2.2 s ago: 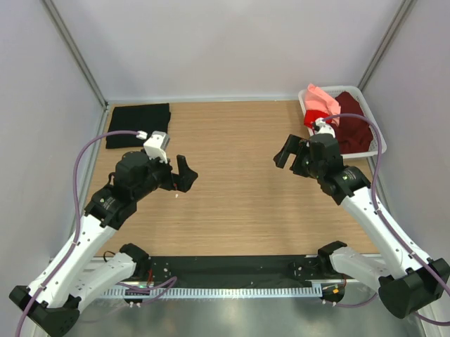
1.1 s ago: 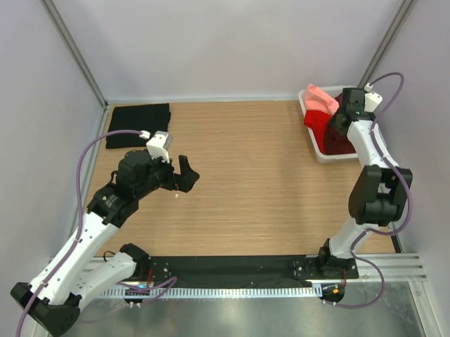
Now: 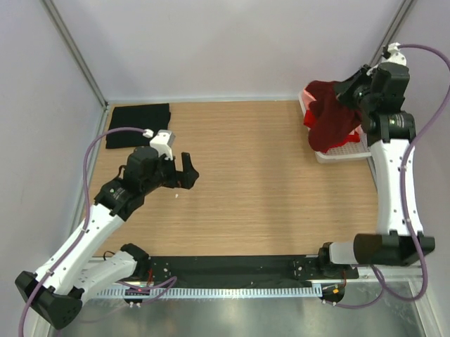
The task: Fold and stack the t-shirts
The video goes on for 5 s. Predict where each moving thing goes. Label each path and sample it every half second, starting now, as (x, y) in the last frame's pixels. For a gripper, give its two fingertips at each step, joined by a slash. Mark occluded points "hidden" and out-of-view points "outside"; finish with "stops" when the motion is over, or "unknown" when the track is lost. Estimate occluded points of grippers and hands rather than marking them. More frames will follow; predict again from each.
maroon t-shirt: (332, 114) (279, 170) (266, 191) (266, 191) (255, 190) (241, 190) (229, 193) (226, 192) stops
robot's left gripper: (174, 169)/(198, 173) (168, 174)/(193, 173) (188, 194)/(209, 190) (233, 191)/(250, 194) (234, 194)/(234, 194) (185, 182)/(205, 182) (226, 175)/(240, 182) (231, 180)/(233, 181) (217, 165)/(217, 165) (173, 167)/(173, 167) (170, 172)/(170, 172)
robot's right gripper: (337, 87)/(337, 87) (264, 170)/(266, 171) (274, 174)/(291, 178) (280, 160)/(294, 165) (279, 162)/(292, 166) (269, 164)/(281, 166) (273, 169)/(283, 171) (277, 173)/(288, 176) (272, 167)/(283, 170) (257, 157)/(269, 160) (259, 169)/(271, 171)

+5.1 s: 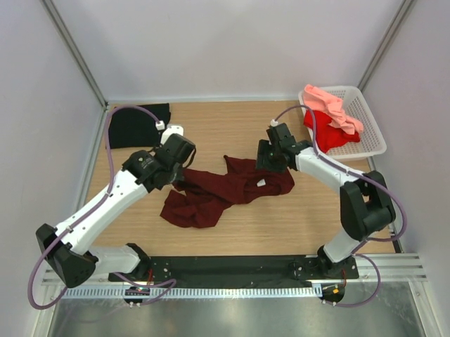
maroon t-shirt: (224, 190) (225, 189) (226, 189) (226, 189) (226, 189) (226, 189) (230, 188) (232, 189) (233, 190) (232, 188) (231, 164)
robot's left gripper: (171, 171)/(171, 171) (235, 143)/(237, 143) (186, 161)/(203, 161) (171, 186)/(189, 184) (170, 187)/(187, 185) (172, 186)/(188, 184) (173, 184)/(189, 181) (174, 193)/(190, 189) (185, 195)/(199, 191) (197, 190)/(200, 189) (156, 106)/(156, 106)
robot's right gripper: (256, 168)/(268, 170) (270, 157)/(284, 159) (255, 168)/(266, 171) (239, 156)/(246, 159) (234, 161)/(242, 164) (242, 158)/(242, 158) (277, 141)/(277, 141) (316, 157)/(316, 157) (312, 159)/(312, 159) (309, 159)/(309, 159) (326, 77)/(326, 77)

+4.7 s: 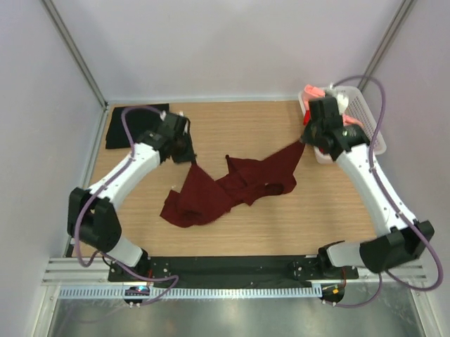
maroon t-shirt: (231, 187) (231, 143) (229, 185) (229, 186) (229, 186) (229, 186) (229, 186) (230, 185) (230, 172) (230, 155) (226, 149)
robot's left gripper: (194, 159)/(194, 159) (131, 128)/(131, 128) (153, 214)/(169, 203) (170, 216)/(180, 208) (166, 217)/(174, 212) (169, 220)/(174, 216) (171, 220)/(172, 219) (168, 205)/(168, 205) (155, 167)/(155, 167) (151, 167)/(151, 167) (67, 124)/(67, 124)
robot's right gripper: (308, 136)/(308, 136) (347, 83)/(347, 83) (311, 183)/(311, 183) (302, 184)/(302, 184) (299, 184)/(299, 184) (298, 182)/(298, 182) (298, 182)/(298, 182) (299, 182)/(299, 182) (310, 142)/(310, 142) (313, 147)/(313, 147) (420, 109)/(420, 109)

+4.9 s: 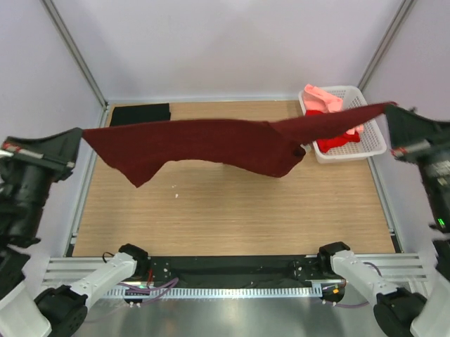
maroon t-shirt: (225, 143) (229, 173) (233, 203) (210, 171) (209, 166) (209, 172) (210, 177) (210, 178) (209, 169) (208, 162) (209, 166)
robot's left gripper: (80, 124)/(80, 124) (56, 123)/(56, 123) (124, 117)/(124, 117) (122, 119)/(123, 119) (122, 115)/(122, 115) (122, 138)/(122, 138) (122, 154)/(122, 154) (128, 175)/(128, 175) (118, 121)/(118, 121) (124, 108)/(124, 108) (127, 117)/(127, 117)
robot's right gripper: (388, 101)/(388, 101) outside (303, 73)/(303, 73) (267, 91)/(267, 91) (265, 84)/(265, 84) (272, 113)/(272, 113) (276, 131)/(276, 131) (274, 152)/(274, 152) (270, 88)/(270, 88) (262, 83)/(262, 83) (264, 94)/(264, 94)

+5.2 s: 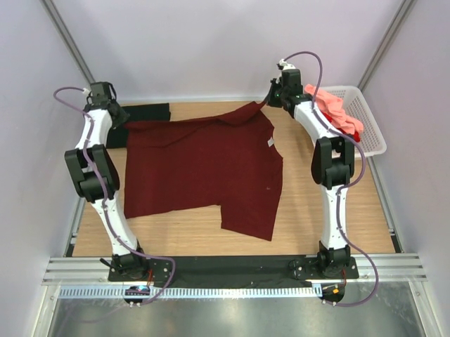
maroon t-shirt: (209, 168) (210, 173) (210, 175) stops
robot's left gripper: (124, 122)/(124, 122) (126, 140)/(126, 140) (129, 158)/(129, 158) (126, 158)/(126, 158) (126, 162)/(126, 162) (120, 163)/(130, 158) (122, 165)/(131, 160) (124, 159)/(133, 154) (135, 162)/(144, 157) (141, 164)/(149, 158) (135, 162)/(144, 156)
robot's right gripper: (266, 100)/(266, 100) (271, 117)/(271, 117) (272, 134)/(272, 134) (274, 131)/(274, 131) (273, 142)/(273, 142) (269, 141)/(277, 143) (267, 142)/(276, 143) (286, 164)/(287, 164) (296, 176)/(300, 177) (282, 168)/(287, 170) (300, 179)/(300, 179)

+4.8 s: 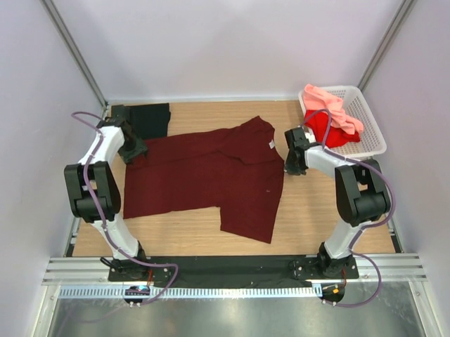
maroon t-shirt: (210, 177) (210, 177) (211, 178) (219, 183) (225, 190) stops
robot's left gripper: (135, 163)/(144, 157) (136, 162)/(146, 155) (137, 161)/(146, 154) (132, 160)/(142, 153) (139, 162)/(148, 156) (144, 162)/(152, 157) (145, 162)/(152, 157) (148, 160)/(148, 159) (146, 155)/(146, 155) (143, 158)/(147, 155) (145, 161)/(149, 159)
robot's right gripper: (292, 173)/(292, 173) (294, 173)/(300, 175) (283, 164)/(286, 165) (297, 178)/(297, 178) (298, 176)/(304, 177) (260, 173)/(266, 171) (259, 175)/(265, 174) (257, 176)/(261, 175) (261, 172)/(261, 172) stops

